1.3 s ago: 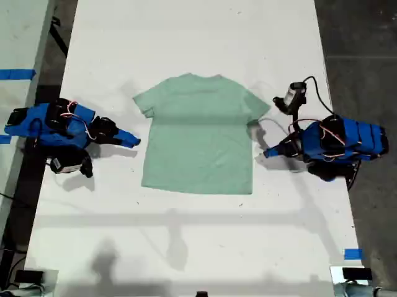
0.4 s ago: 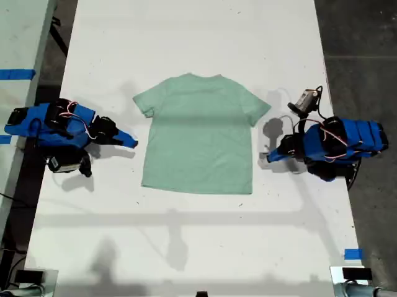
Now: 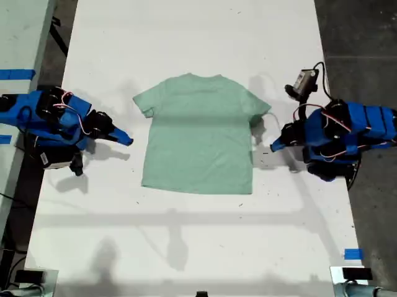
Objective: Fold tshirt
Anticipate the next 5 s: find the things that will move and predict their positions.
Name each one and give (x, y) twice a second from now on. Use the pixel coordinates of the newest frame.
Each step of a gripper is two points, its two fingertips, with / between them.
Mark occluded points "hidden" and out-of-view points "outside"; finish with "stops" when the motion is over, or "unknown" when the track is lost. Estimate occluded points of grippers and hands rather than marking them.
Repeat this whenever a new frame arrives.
mint green t-shirt: (200, 134) (200, 134) (200, 134) (200, 134) (210, 131) (210, 131) (208, 133) stops
robot's left gripper: (130, 146)/(130, 146) (134, 110)/(134, 110) (132, 105)/(135, 105) (137, 107)/(141, 107) (138, 107)/(142, 108) (139, 107)/(142, 108) (139, 107)/(142, 108) (139, 107)/(143, 108) (139, 90)/(153, 91) (147, 87)/(168, 90) (154, 95)/(171, 98)
robot's right gripper: (273, 148)/(272, 148) (272, 120)/(272, 120) (276, 104)/(259, 109) (273, 104)/(255, 109) (271, 103)/(267, 104) (270, 101)/(270, 101) (229, 103)/(229, 103) (231, 104)/(218, 109) (263, 108)/(250, 114) (267, 116)/(255, 121) (267, 119)/(255, 124)

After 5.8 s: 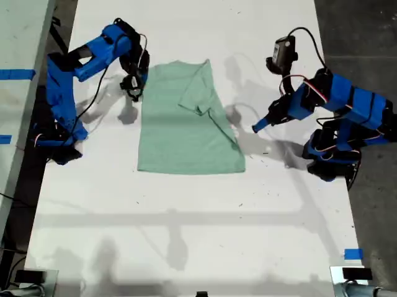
mint green t-shirt: (185, 120) (176, 114) (182, 118) (182, 118) (182, 118) (182, 118) (187, 117) (191, 119) (191, 121) (189, 121) (187, 121)
robot's left gripper: (139, 81)/(140, 81) (146, 73)/(146, 73) (178, 91)/(190, 93) (160, 86)/(181, 90) (136, 128)/(147, 130) (131, 133)/(143, 134) (130, 133)/(142, 135) (130, 134)/(142, 135) (130, 134)/(142, 136) (130, 134)/(146, 136) (131, 133)/(148, 134)
robot's right gripper: (270, 123)/(259, 127) (270, 123)/(258, 127) (269, 125)/(257, 129) (267, 127)/(256, 132) (250, 128)/(236, 136) (239, 136)/(226, 144) (237, 141)/(234, 142) (244, 141)/(243, 141) (220, 151)/(218, 152) (222, 146)/(209, 154) (247, 128)/(236, 135)

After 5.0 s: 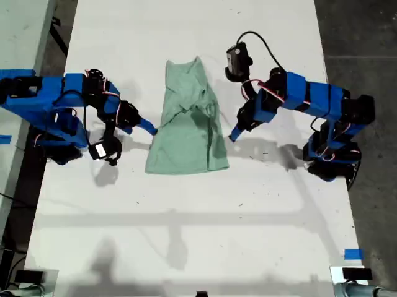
mint green t-shirt: (187, 121) (187, 121) (180, 123) (185, 120) (185, 119) (185, 119) (185, 119) (185, 119) (185, 120) (185, 126) (190, 147)
robot's left gripper: (131, 133)/(148, 134) (146, 140)/(160, 143) (142, 131)/(142, 131) (173, 139)/(174, 139) (170, 133)/(189, 137) (139, 136)/(150, 138) (141, 145)/(161, 149) (146, 158)/(159, 162) (149, 161)/(156, 163) (152, 169)/(153, 169) (157, 189)/(157, 189)
robot's right gripper: (247, 128)/(236, 135) (248, 132)/(238, 138) (247, 134)/(238, 140) (246, 135)/(237, 141) (245, 137)/(236, 142) (245, 142)/(236, 147) (228, 147)/(213, 156) (221, 161)/(206, 170) (217, 164)/(209, 168) (218, 172)/(218, 173) (227, 187)/(226, 188)

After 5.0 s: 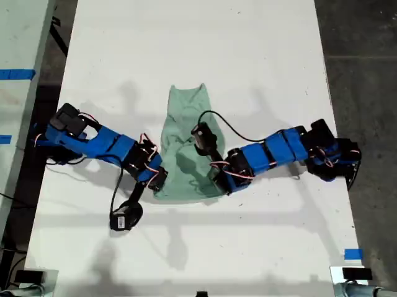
mint green t-shirt: (190, 147) (192, 123) (191, 115) (191, 114) (191, 114) (191, 114) (191, 113) (191, 111) (191, 108) (191, 105) (191, 105)
robot's left gripper: (157, 189)/(157, 189) (172, 123)/(172, 123) (171, 91)/(172, 91) (138, 48)/(153, 44) (137, 97)/(141, 97) (135, 145)/(137, 144) (138, 145)/(139, 144) (138, 145)/(139, 145) (138, 145)/(139, 145) (138, 142)/(138, 141) (135, 143)/(135, 143)
robot's right gripper: (227, 187)/(226, 188) (209, 127)/(208, 128) (208, 98)/(206, 99) (248, 66)/(235, 67) (269, 109)/(262, 110) (270, 144)/(269, 145) (206, 136)/(205, 137) (191, 132)/(190, 133) (206, 76)/(205, 76) (250, 72)/(248, 72) (270, 147)/(269, 147)

